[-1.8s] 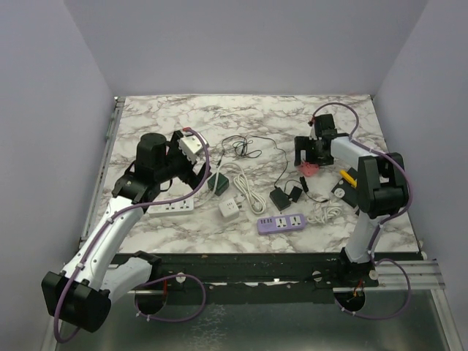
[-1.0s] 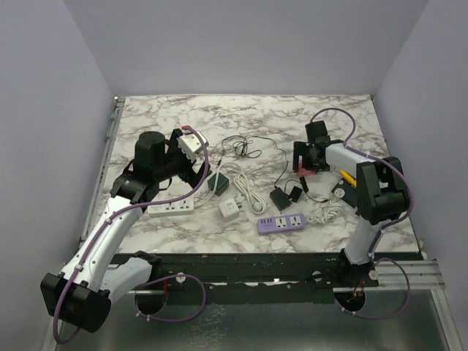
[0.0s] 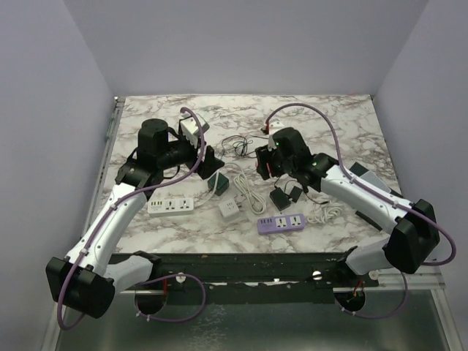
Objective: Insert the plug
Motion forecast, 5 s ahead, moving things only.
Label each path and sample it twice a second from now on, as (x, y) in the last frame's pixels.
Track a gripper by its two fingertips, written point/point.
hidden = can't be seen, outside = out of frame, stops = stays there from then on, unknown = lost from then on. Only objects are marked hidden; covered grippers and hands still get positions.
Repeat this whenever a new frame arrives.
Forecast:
pink plug adapter: (268, 167) (249, 177) (238, 183) (239, 176) (241, 169) (241, 169) (241, 170) (240, 171) (239, 171) (239, 170) (241, 165)
robot's left gripper: (207, 143)/(224, 162) (212, 146)/(228, 162) (221, 152)/(237, 168) (223, 156)/(239, 170) (224, 162)/(237, 173) (231, 168)/(236, 173) (235, 172)/(236, 173) (239, 169)/(239, 171) (236, 172)/(236, 174) (237, 172)/(237, 175) (217, 131)/(226, 167)
robot's right gripper: (260, 169)/(275, 161) (240, 184)/(254, 174) (235, 187)/(249, 175) (233, 188)/(245, 174) (236, 179)/(249, 163) (229, 179)/(242, 163) (230, 181)/(244, 163) (247, 180)/(264, 159) (242, 169)/(250, 152) (240, 167)/(240, 165) (246, 150)/(247, 148)

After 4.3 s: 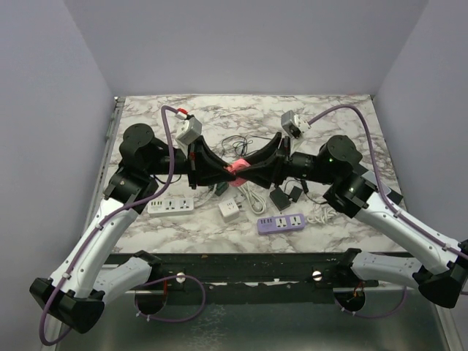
pink plug adapter: (238, 173) (240, 167) (241, 165) (238, 170) (235, 173) (235, 169) (235, 162) (236, 159) (238, 158) (249, 165) (254, 173)
robot's left gripper: (236, 172)/(236, 174) (230, 149)/(236, 181) (217, 133)/(221, 165) (231, 147)/(229, 176) (240, 155)/(235, 181) (239, 160)/(235, 179) (237, 150)/(237, 172) (235, 143)/(238, 166) (235, 142)/(238, 165) (231, 148)/(242, 182) (247, 176)/(249, 193)
robot's right gripper: (237, 171)/(238, 163) (245, 154)/(246, 152) (240, 161)/(240, 159) (237, 161)/(237, 159) (232, 168)/(233, 166) (228, 173)/(233, 162) (232, 163)/(237, 155) (227, 156)/(229, 153) (226, 157)/(227, 155) (249, 169)/(250, 166) (248, 178)/(249, 174)

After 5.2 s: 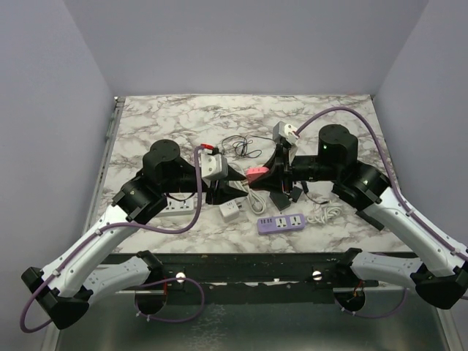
pink plug adapter: (257, 176) (256, 178) (256, 179) (260, 176) (261, 177) (256, 176) (260, 177) (265, 175) (269, 171) (271, 173) (270, 180)
robot's left gripper: (247, 180)/(248, 193) (248, 186)/(249, 188) (248, 183)/(249, 191) (229, 175)/(237, 205) (219, 185)/(227, 210) (197, 163)/(211, 181) (212, 194)/(220, 212) (227, 197)/(231, 218) (228, 207)/(225, 224) (227, 211)/(217, 226) (234, 193)/(222, 216)
robot's right gripper: (250, 183)/(250, 179) (248, 186)/(248, 182) (248, 187)/(248, 182) (258, 182)/(260, 179) (258, 188)/(261, 186) (249, 181)/(252, 178) (254, 181)/(257, 179) (263, 175)/(267, 173) (268, 169)/(271, 167) (269, 180)/(273, 178) (270, 188)/(273, 186)

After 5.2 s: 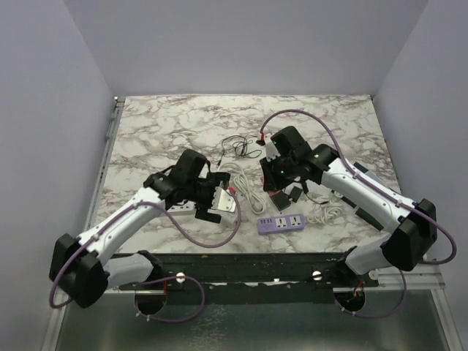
pink plug adapter: (270, 184) (248, 192) (242, 198) (240, 201) (238, 202) stops
robot's left gripper: (227, 188)/(221, 215) (217, 210)/(212, 227) (220, 213)/(218, 218) (219, 219)/(216, 226) (221, 218)/(218, 225) (224, 219)/(220, 225) (226, 217)/(222, 224) (226, 217)/(224, 221) stops
robot's right gripper: (265, 189)/(269, 187) (244, 195)/(247, 193) (239, 203)/(242, 200) (236, 205)/(238, 203) (235, 208)/(238, 205) stops

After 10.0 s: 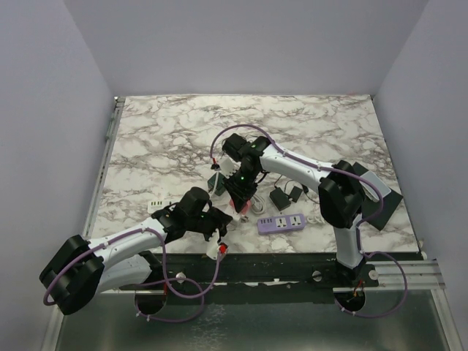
robot's left gripper: (232, 220)/(231, 221) (229, 226)/(228, 227) (230, 224)/(229, 225) (235, 217)/(234, 218) (234, 215)/(234, 216) (234, 216)/(232, 218) (233, 217)/(232, 218) (235, 214)/(233, 217) stops
robot's right gripper: (238, 211)/(240, 209) (239, 210)/(241, 209) (238, 210)/(240, 209) (238, 210)/(242, 207) (235, 210)/(244, 203) (239, 204)/(247, 198) (240, 203)/(244, 200) stops

